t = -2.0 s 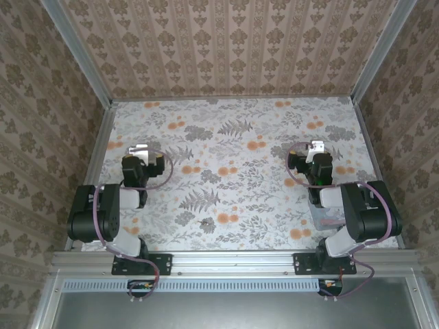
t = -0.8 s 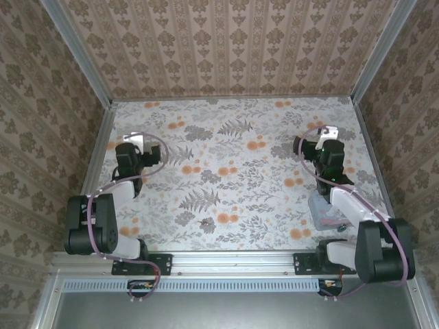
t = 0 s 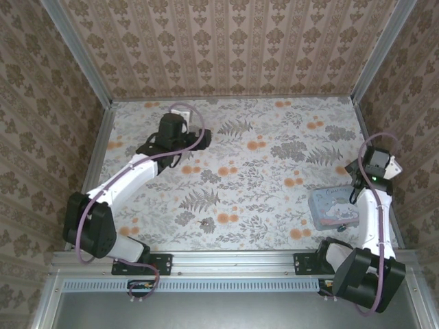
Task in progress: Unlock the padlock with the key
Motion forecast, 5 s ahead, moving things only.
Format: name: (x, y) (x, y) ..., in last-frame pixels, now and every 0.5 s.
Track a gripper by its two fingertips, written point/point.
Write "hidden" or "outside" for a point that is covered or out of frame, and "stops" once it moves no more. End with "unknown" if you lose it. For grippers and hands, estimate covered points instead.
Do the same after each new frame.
light blue cartoon tin box: (335, 208) (333, 208) (320, 204) (300, 197) (296, 195) (296, 195) (291, 194) (261, 180) (245, 171) (241, 169) (241, 169)
small teal padlock: (342, 228) (341, 228) (329, 223) (309, 215) (305, 214) (305, 214) (300, 212) (261, 199) (245, 190) (241, 188) (241, 188)
robot's left gripper: (183, 133)/(206, 134) (201, 130)/(225, 133) (207, 133)/(230, 135) (234, 159)/(256, 162) (255, 186)/(277, 188) (268, 196)/(288, 197) (265, 192)/(285, 189) (239, 170)/(258, 164) (220, 162)/(237, 154) (210, 154)/(226, 145) (185, 149)/(200, 138)
robot's right gripper: (359, 169)/(377, 191) (363, 189)/(376, 213) (340, 179)/(350, 203) (314, 171)/(327, 192) (314, 166)/(330, 184) (310, 165)/(326, 181) (299, 164)/(313, 178) (268, 163)/(282, 175) (249, 153)/(263, 165) (258, 145)/(274, 157) (233, 169)/(251, 167)

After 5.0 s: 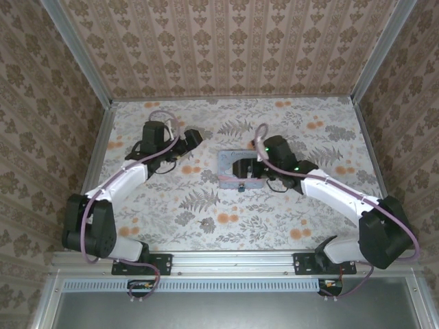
robot's left gripper: (185, 148)/(201, 138) (160, 154)/(173, 139) (154, 154)/(166, 139) (152, 156)/(164, 140) (152, 156)/(164, 140) (152, 156)/(164, 140) (152, 157)/(164, 140) (152, 157)/(164, 140) (153, 157)/(164, 141) (168, 159)/(180, 145) (200, 162)/(211, 152)
robot's right gripper: (234, 168)/(251, 166) (203, 214)/(213, 202) (202, 225)/(208, 213) (202, 228)/(207, 218) (202, 226)/(206, 218) (203, 225)/(206, 218) (202, 226)/(206, 219) (203, 222)/(203, 221) (199, 221)/(199, 220) (211, 199)/(212, 199) (224, 173)/(225, 173)

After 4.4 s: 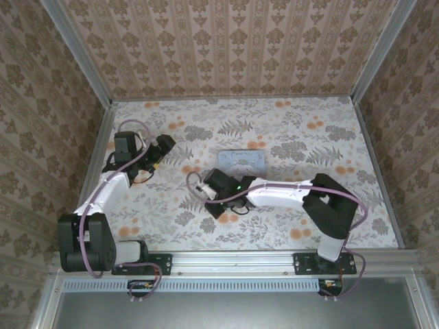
robot's left gripper: (162, 158)/(174, 143) (196, 162)/(208, 151) (216, 159)/(224, 151) (223, 153)/(227, 145) (230, 152)/(231, 145) (230, 148)/(230, 143) (230, 147)/(230, 144) stops
robot's right gripper: (209, 207)/(209, 207) (223, 175)/(224, 175) (232, 167)/(232, 167) (240, 145)/(240, 145) (236, 139)/(236, 140) stops

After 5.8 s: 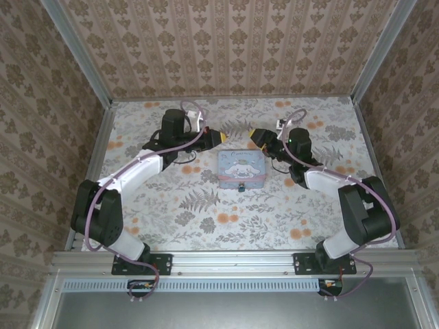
small metal key: (226, 138) (231, 144) (233, 145) (234, 145) (234, 145) (235, 145) (235, 145) (234, 144) (234, 144) (234, 145) (236, 150)
robot's left gripper: (225, 138)/(225, 138) (229, 145)/(229, 145) (231, 147)/(231, 147) (232, 146)/(232, 146) (232, 147)/(232, 147) (232, 147)/(232, 147) (232, 147)/(232, 147) (232, 147)/(232, 147) (232, 147)/(232, 147) (232, 146)/(232, 146) (214, 139)/(220, 135)
robot's right gripper: (249, 133)/(253, 139) (239, 133)/(242, 136) (235, 136)/(236, 138) (233, 137)/(234, 138) (233, 139)/(233, 139) (232, 139)/(233, 140) (237, 141)/(238, 143) (236, 142)/(236, 143) (233, 141)/(234, 143) (233, 142)/(233, 142) (238, 147)/(238, 147)

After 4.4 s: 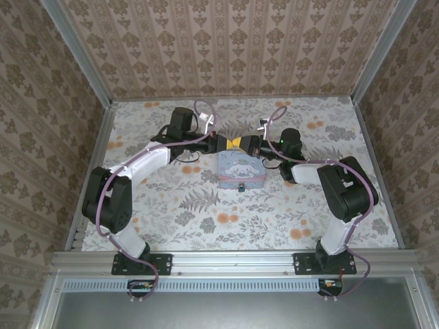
small metal key: (233, 144) (235, 149) (237, 151) (236, 148) (232, 146) (232, 147) (231, 147) (230, 147) (229, 146) (226, 139) (229, 135)
robot's left gripper: (232, 146)/(232, 146) (215, 139)/(221, 135) (224, 146)/(227, 140) (228, 144)/(230, 138) (232, 145)/(233, 139) (234, 147)/(235, 141) (234, 146)/(234, 142) (233, 143)/(233, 143) (234, 144)/(234, 144) (227, 137)/(227, 137) (230, 129)/(230, 129)
robot's right gripper: (233, 142)/(233, 142) (237, 147)/(237, 147) (239, 148)/(239, 148) (241, 146)/(241, 146) (234, 146)/(234, 145) (233, 147)/(234, 147) (231, 147)/(231, 147) (231, 146)/(231, 146) (229, 148)/(240, 142) (245, 137)/(255, 138) (235, 136)/(238, 140)

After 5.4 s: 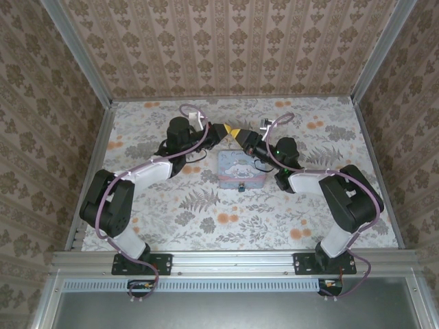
small metal key: (230, 134) (230, 135) (227, 138) (229, 144) (231, 148) (231, 152) (231, 151) (230, 151) (230, 150) (229, 145) (228, 139)
robot's left gripper: (231, 130)/(231, 130) (231, 129)/(231, 129) (231, 128)/(231, 128) (219, 127)/(224, 121) (216, 134)/(221, 127) (224, 143)/(227, 136) (232, 147)/(235, 140) (233, 147)/(235, 143) (233, 145)/(233, 145) (231, 145)/(231, 145) (231, 130)/(231, 130)
robot's right gripper: (232, 131)/(234, 134) (230, 134)/(231, 136) (228, 137)/(228, 138) (234, 143)/(234, 143) (234, 146)/(234, 146) (232, 153)/(232, 153) (231, 155)/(232, 154) (227, 153)/(227, 152) (228, 151)/(229, 151) (235, 152)/(246, 144) (252, 142)/(264, 141)

